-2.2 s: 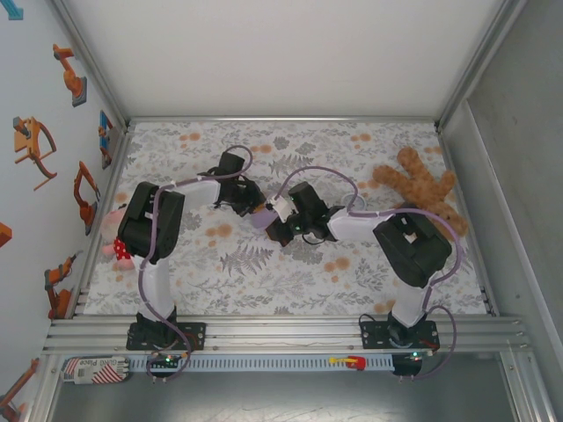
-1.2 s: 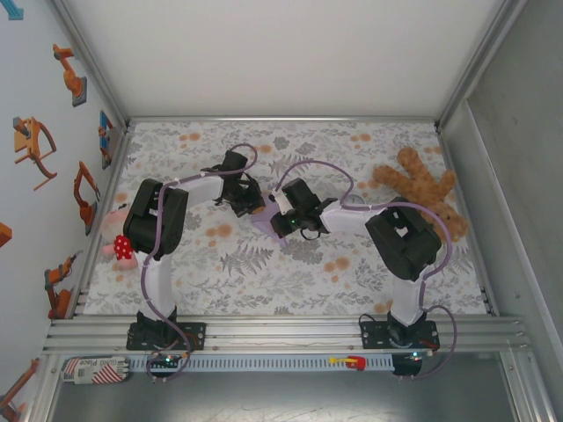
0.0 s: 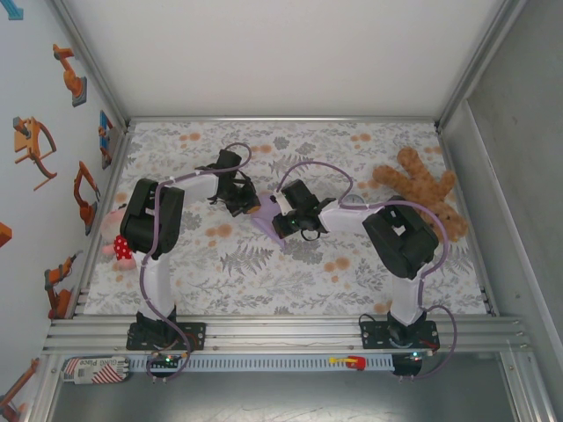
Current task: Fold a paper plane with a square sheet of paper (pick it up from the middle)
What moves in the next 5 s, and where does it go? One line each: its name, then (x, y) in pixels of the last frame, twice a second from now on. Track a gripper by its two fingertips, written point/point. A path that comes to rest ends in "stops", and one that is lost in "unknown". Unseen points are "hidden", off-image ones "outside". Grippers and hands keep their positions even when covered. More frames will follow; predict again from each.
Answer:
robot's left gripper: (259, 208)/(259, 208) (259, 208)/(259, 208) (259, 208)/(260, 208) (259, 208)/(260, 208) (253, 202)/(257, 199) (271, 217)/(272, 216) (269, 222)/(269, 222) (267, 225)/(267, 225) stops
robot's right gripper: (275, 226)/(275, 226) (275, 226)/(276, 226) (274, 226)/(274, 226) (274, 227)/(274, 226) (274, 226)/(274, 226) (274, 225)/(274, 225) (274, 225)/(274, 225) (274, 225)/(274, 225) (274, 225)/(274, 225) (273, 223)/(280, 221) (283, 215)/(288, 215)

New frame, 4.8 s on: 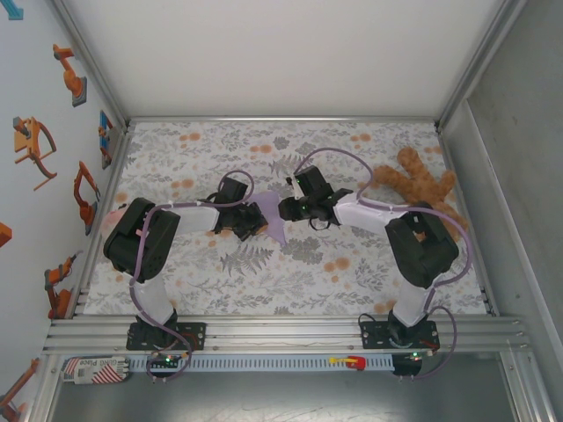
robot's right gripper: (281, 211)/(290, 209) (285, 227)/(285, 227) (273, 222)/(274, 222) (273, 231)/(273, 231) (273, 236)/(274, 236) (275, 238)/(275, 238) (289, 250)/(289, 250) (281, 233)/(281, 233) stops

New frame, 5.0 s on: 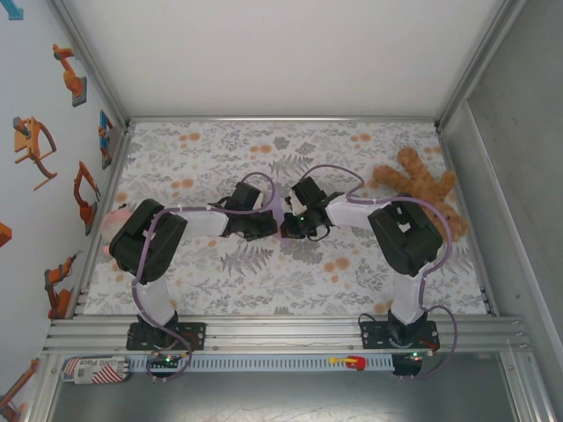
robot's left gripper: (276, 230)/(276, 230) (256, 223)/(257, 223) (240, 215)/(240, 215) (239, 225)/(249, 219) (255, 229)/(263, 221) (255, 227)/(261, 220) (257, 224)/(261, 220) (255, 226)/(258, 223) (258, 222)/(260, 220) (255, 225)/(258, 222) (255, 226)/(257, 223)
robot's right gripper: (283, 236)/(283, 236) (283, 235)/(283, 235) (283, 234)/(283, 234) (277, 220)/(282, 221) (279, 227)/(283, 228) stops

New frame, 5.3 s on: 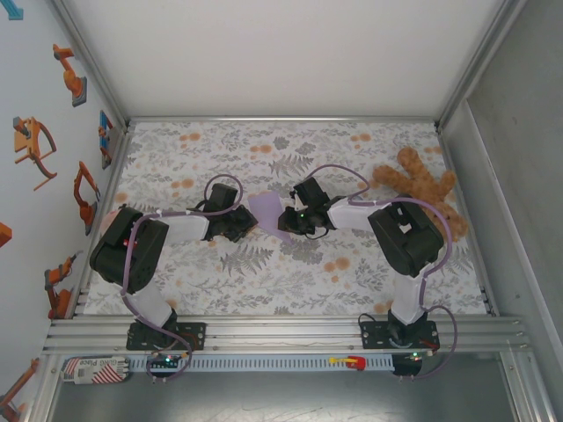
robot's left gripper: (254, 226)/(256, 224) (256, 225)/(258, 222) (260, 220)/(262, 218) (264, 222)/(267, 219) (263, 220)/(263, 219) (263, 213)/(263, 212) stops
robot's right gripper: (280, 227)/(283, 228) (280, 227)/(283, 228) (280, 227)/(283, 228) (279, 227)/(283, 228) (282, 216)/(295, 217) (275, 229)/(286, 222) (272, 234)/(280, 228) stops

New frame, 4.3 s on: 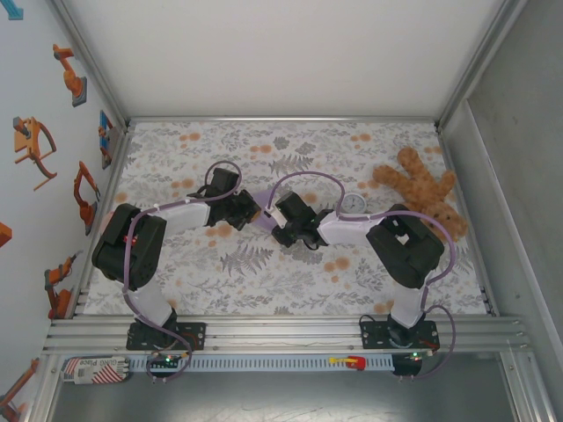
robot's left gripper: (260, 212)/(260, 212) (260, 213)/(260, 212) (253, 213)/(257, 208) (237, 216)/(244, 206) (256, 224)/(262, 217) (261, 225)/(267, 219) (261, 227)/(268, 220) (260, 228)/(269, 219) (260, 229)/(270, 220) (260, 229)/(270, 220) (258, 222)/(269, 213)

